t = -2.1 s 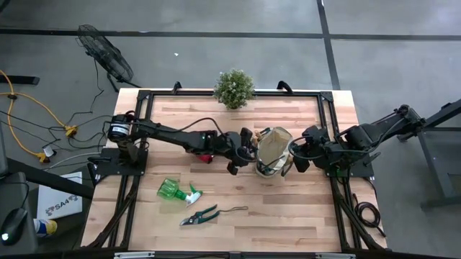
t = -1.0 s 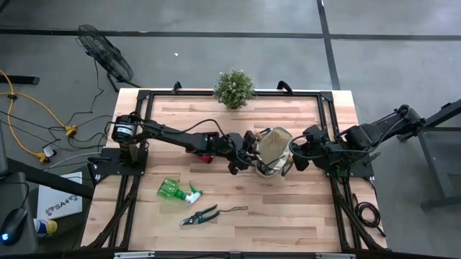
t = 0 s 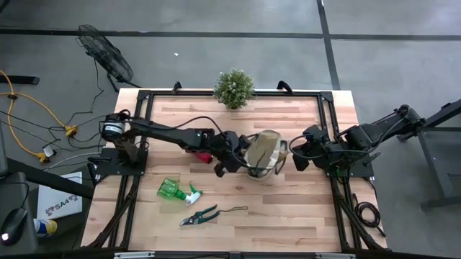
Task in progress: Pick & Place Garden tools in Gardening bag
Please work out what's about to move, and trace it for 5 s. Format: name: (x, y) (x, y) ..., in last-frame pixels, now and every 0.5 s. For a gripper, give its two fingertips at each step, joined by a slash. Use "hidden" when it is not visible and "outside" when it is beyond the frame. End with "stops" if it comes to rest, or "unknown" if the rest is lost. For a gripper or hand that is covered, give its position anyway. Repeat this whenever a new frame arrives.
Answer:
beige canvas gardening bag: (265, 154) (253, 159) (243, 159) (237, 158) (235, 158) (235, 158) (235, 158) (235, 158) (235, 158) (236, 159) (238, 161)
robot's left gripper: (247, 164)/(247, 164) (233, 165)/(233, 165) (225, 164)/(225, 164) (217, 166)/(217, 166) (220, 162)/(219, 164) (221, 151)/(216, 160) (217, 144)/(214, 154) (214, 137)/(212, 147) (214, 135)/(213, 146) (214, 135)/(213, 145) (217, 135)/(217, 146)
robot's right gripper: (293, 149)/(293, 149) (292, 148)/(292, 148) (287, 147)/(287, 147) (282, 140)/(282, 140) (268, 141)/(269, 140) (255, 145)/(259, 141) (247, 141)/(251, 138) (247, 143)/(252, 140) (248, 142)/(251, 140) (249, 144)/(249, 144) (253, 150)/(253, 150)

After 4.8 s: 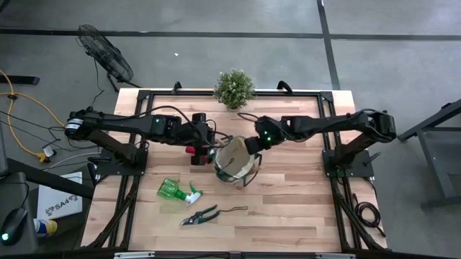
beige canvas gardening bag: (237, 160) (240, 164) (243, 170) (245, 175) stops
robot's left gripper: (214, 135)/(214, 146) (219, 136)/(219, 147) (220, 139)/(219, 150) (220, 140)/(220, 151) (219, 140)/(220, 151) (219, 140)/(220, 151) (217, 145)/(218, 155) (215, 156)/(216, 166) (210, 174)/(211, 185) (208, 193)/(208, 204) (207, 201)/(207, 211)
robot's right gripper: (251, 148)/(251, 148) (258, 154)/(258, 154) (261, 173)/(261, 173) (263, 182)/(263, 182) (262, 183)/(265, 181) (263, 182)/(268, 178) (268, 179)/(272, 174) (274, 182)/(276, 175) (279, 189)/(280, 181) stops

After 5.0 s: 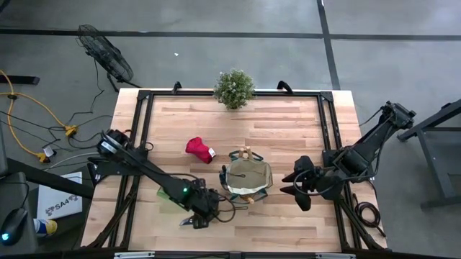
green-handled pruning shears: (200, 217) (200, 217) (200, 216) (200, 215) (200, 214) (199, 214) (199, 214) (200, 214) (202, 216) (205, 219) (211, 218)
robot's left gripper: (207, 201)/(207, 211) (203, 205)/(204, 215) (203, 206)/(204, 213) (204, 209)/(204, 211) (205, 210)/(205, 212) (203, 213)/(203, 215) (204, 212)/(204, 214) (206, 212)/(206, 214) (208, 215)/(208, 217) (211, 218)/(211, 221) (216, 218)/(216, 221)

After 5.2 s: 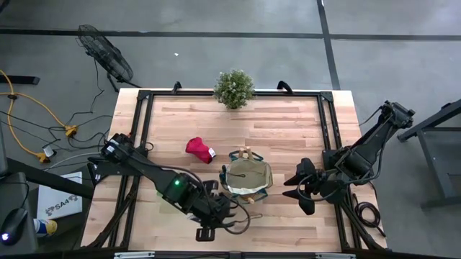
green-handled pruning shears: (213, 217) (225, 212) (228, 208) (229, 207) (232, 206) stops
robot's left gripper: (219, 215)/(219, 218) (229, 205)/(229, 208) (232, 201)/(232, 204) (232, 199)/(232, 202) (237, 195)/(237, 198) (241, 195)/(242, 198) stops
robot's right gripper: (283, 194)/(284, 185) (282, 195)/(283, 187) (285, 210)/(286, 200) (294, 216)/(294, 206) (286, 214)/(287, 205) (275, 204)/(277, 195) (275, 201)/(278, 191) (279, 196)/(281, 186) (279, 196)/(281, 186) (280, 196)/(282, 186) (281, 192)/(283, 183)

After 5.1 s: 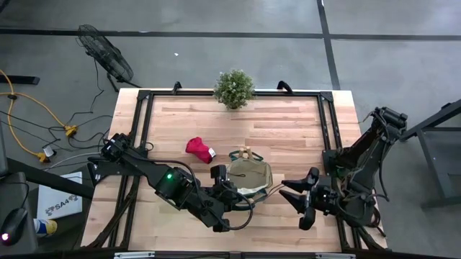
green-handled pruning shears: (235, 204) (235, 204) (235, 204) (235, 204) (235, 204) (234, 204) (234, 205) (234, 205) (234, 204) (269, 203) (251, 194)
robot's right gripper: (280, 190)/(282, 182) (279, 184)/(281, 179) (275, 180)/(277, 175) (271, 179)/(273, 174) (270, 177)/(270, 175) (269, 178)/(269, 178) (269, 181)/(269, 181) (261, 193)/(261, 193) (259, 193)/(259, 193) (259, 193)/(259, 193) (276, 184)/(276, 184)

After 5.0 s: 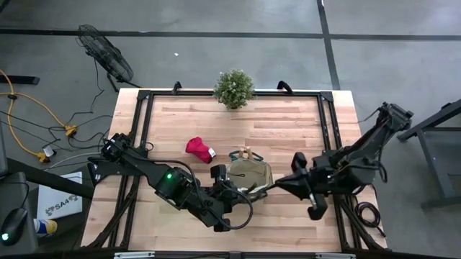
green-handled pruning shears: (251, 194) (270, 183) (283, 178) (289, 177) (284, 175) (280, 173) (276, 172) (274, 174) (272, 175) (272, 178) (272, 181)
robot's left gripper: (241, 194)/(242, 200) (241, 192)/(242, 198) (245, 188)/(246, 194) (256, 183)/(256, 189) (267, 189)/(266, 194) (271, 190)/(270, 196) (269, 182)/(269, 187) (264, 179)/(264, 184) (236, 168)/(236, 169) (219, 156)/(219, 156) (218, 158)/(218, 158)
robot's right gripper: (276, 184)/(276, 184) (297, 170)/(297, 170) (303, 167)/(303, 167) (299, 170)/(299, 170) (297, 169)/(297, 169) (290, 164)/(290, 163) (285, 159)/(285, 158) (277, 157)/(277, 157) (272, 161)/(272, 161) (275, 164)/(275, 164) (280, 173)/(280, 173)

